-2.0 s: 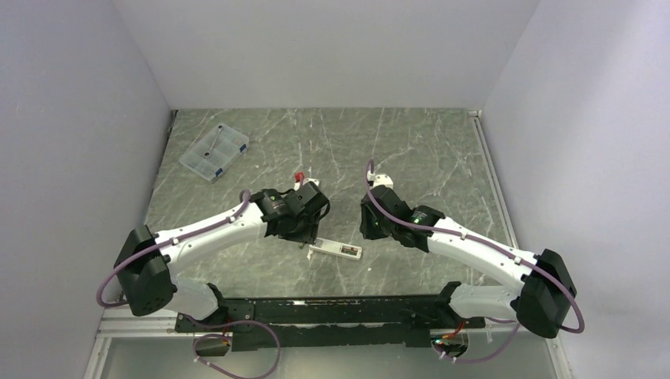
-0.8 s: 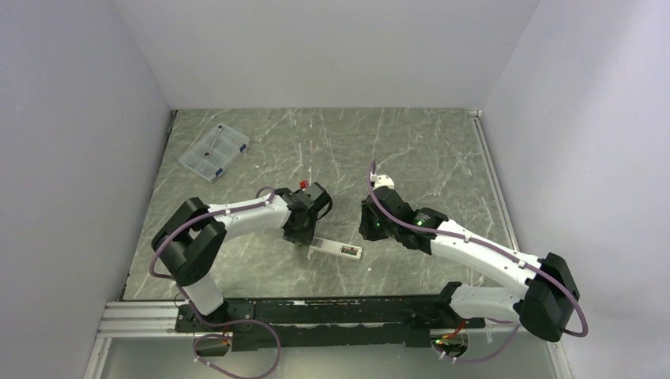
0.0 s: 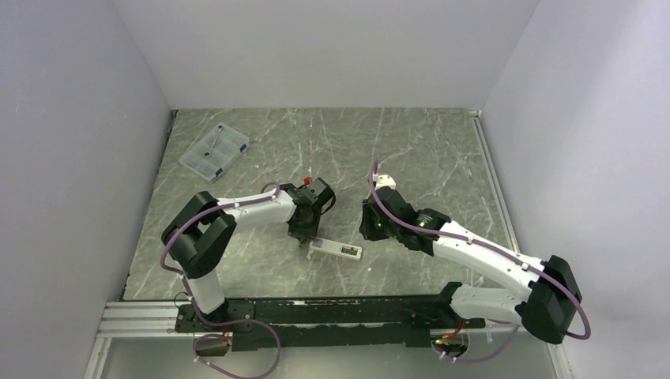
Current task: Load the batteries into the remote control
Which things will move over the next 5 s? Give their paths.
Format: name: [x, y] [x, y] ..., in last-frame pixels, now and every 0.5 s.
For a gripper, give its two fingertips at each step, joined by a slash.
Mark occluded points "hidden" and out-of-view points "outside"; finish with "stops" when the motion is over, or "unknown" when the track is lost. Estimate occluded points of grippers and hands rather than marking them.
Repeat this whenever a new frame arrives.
gold and green battery: [303, 244] [304, 243] [303, 240] [302, 235] [311, 235] [318, 230] [318, 227] stops
robot's left gripper: [300, 238]/[309, 239] [307, 237]/[307, 237] [301, 238]/[301, 238] [303, 227]/[303, 227] [315, 227]/[315, 227] [318, 221]/[318, 221] stops
robot's right gripper: [361, 229]/[365, 228] [361, 229]/[365, 228] [352, 231]/[357, 230] [339, 240]/[345, 239] [328, 241]/[333, 240] [325, 240]/[330, 239] [323, 236]/[329, 236] [319, 234]/[325, 234] [316, 233]/[320, 233] stops

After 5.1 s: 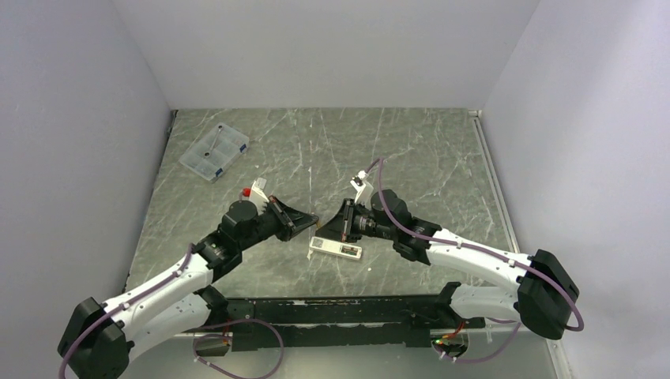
gold and green battery: [318, 225] [321, 224] [338, 221] [348, 219] hidden hidden hidden [350, 248] stops
robot's left gripper: [317, 218]/[317, 218] [314, 229]/[321, 218] [306, 229]/[319, 217] [294, 235]/[310, 225] [287, 238]/[305, 230] [285, 241]/[303, 233] [282, 244]/[300, 236] stops
robot's right gripper: [317, 233]/[317, 233] [323, 232]/[323, 231] [343, 231]/[344, 231] [358, 224]/[358, 224] [364, 234]/[364, 234] [363, 245]/[363, 245] [363, 252]/[364, 251] [359, 251]/[360, 250] stops

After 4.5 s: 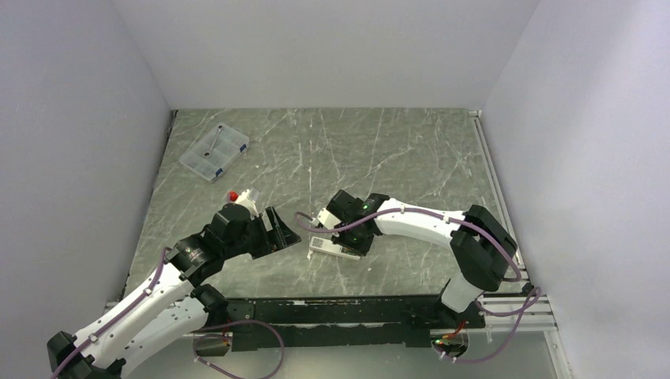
robot's left gripper: [280, 245]/[299, 237] [280, 245]/[299, 237] [281, 245]/[301, 238] [286, 245]/[306, 239] [299, 243]/[314, 240] [307, 241]/[315, 240] [312, 240]/[317, 239] stops
robot's right gripper: [358, 254]/[360, 251] [357, 254]/[359, 248] [354, 237]/[358, 232] [362, 237]/[369, 234] [364, 238]/[370, 237] [361, 240]/[367, 240] [360, 244]/[366, 244] [361, 248]/[367, 249] stops

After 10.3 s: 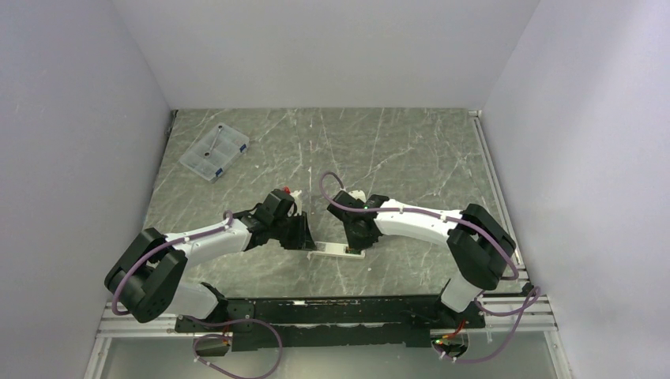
robot's left gripper: [312, 248]/[315, 248] [312, 248]/[315, 248] [312, 248]/[315, 248] [312, 248]/[315, 248] [311, 249]/[314, 249] [311, 249]/[314, 249] [310, 249]/[313, 249] [308, 244]/[315, 244] [303, 240]/[317, 240] [299, 239]/[319, 239] [297, 239]/[317, 239]
robot's right gripper: [357, 249]/[359, 249] [353, 248]/[355, 248] [353, 255]/[354, 254] [347, 245]/[349, 245] [347, 247]/[349, 247] [348, 248]/[349, 247] [352, 240]/[356, 239] [363, 228]/[375, 224] [369, 227]/[388, 220] [373, 227]/[395, 221] [372, 228]/[393, 222]

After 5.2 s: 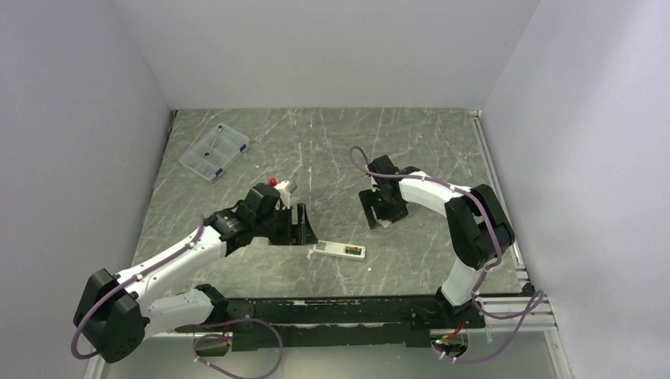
robot's left gripper: [296, 241]/[317, 240] [296, 241]/[316, 240] [295, 243]/[315, 242] [294, 244]/[315, 243] [294, 244]/[315, 243] [293, 244]/[314, 242] [294, 246]/[315, 245] [300, 264]/[320, 257] [310, 262]/[328, 253] [317, 252]/[335, 244] [322, 241]/[340, 233]
robot's right gripper: [371, 227]/[391, 221] [372, 227]/[388, 223] [367, 233]/[381, 229] [371, 231]/[382, 228] [373, 230]/[380, 229] [373, 231]/[379, 229] [367, 238]/[373, 235] [369, 245]/[376, 242] [370, 253]/[376, 250] [371, 260]/[377, 257] [368, 269]/[374, 265]

